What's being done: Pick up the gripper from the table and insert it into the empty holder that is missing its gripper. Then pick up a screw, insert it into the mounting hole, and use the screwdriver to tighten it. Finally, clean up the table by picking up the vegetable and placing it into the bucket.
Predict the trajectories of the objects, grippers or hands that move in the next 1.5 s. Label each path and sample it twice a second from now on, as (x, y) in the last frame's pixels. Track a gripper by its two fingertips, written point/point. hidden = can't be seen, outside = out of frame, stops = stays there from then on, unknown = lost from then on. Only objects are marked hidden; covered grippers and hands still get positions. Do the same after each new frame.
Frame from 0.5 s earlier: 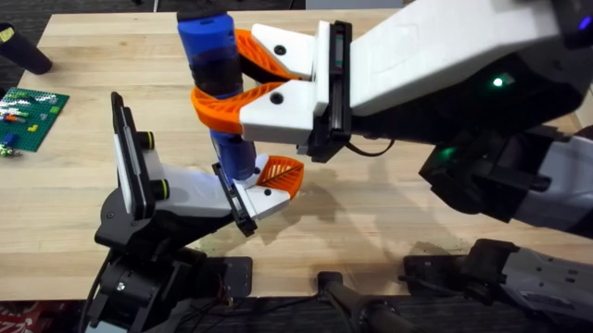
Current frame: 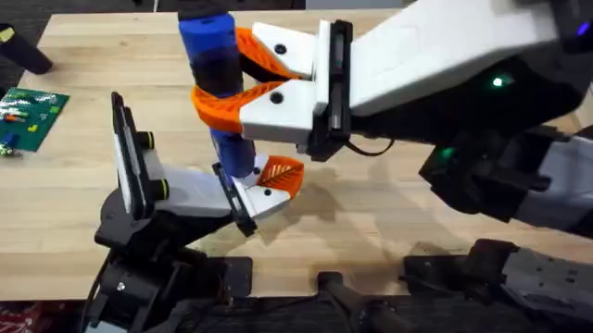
blue and black electric screwdriver: (220, 88) (220, 87) (220, 72) (223, 75)
right gripper: (194, 92)/(206, 44) (193, 92)/(205, 43) (193, 87)/(202, 31) (198, 90)/(207, 32)

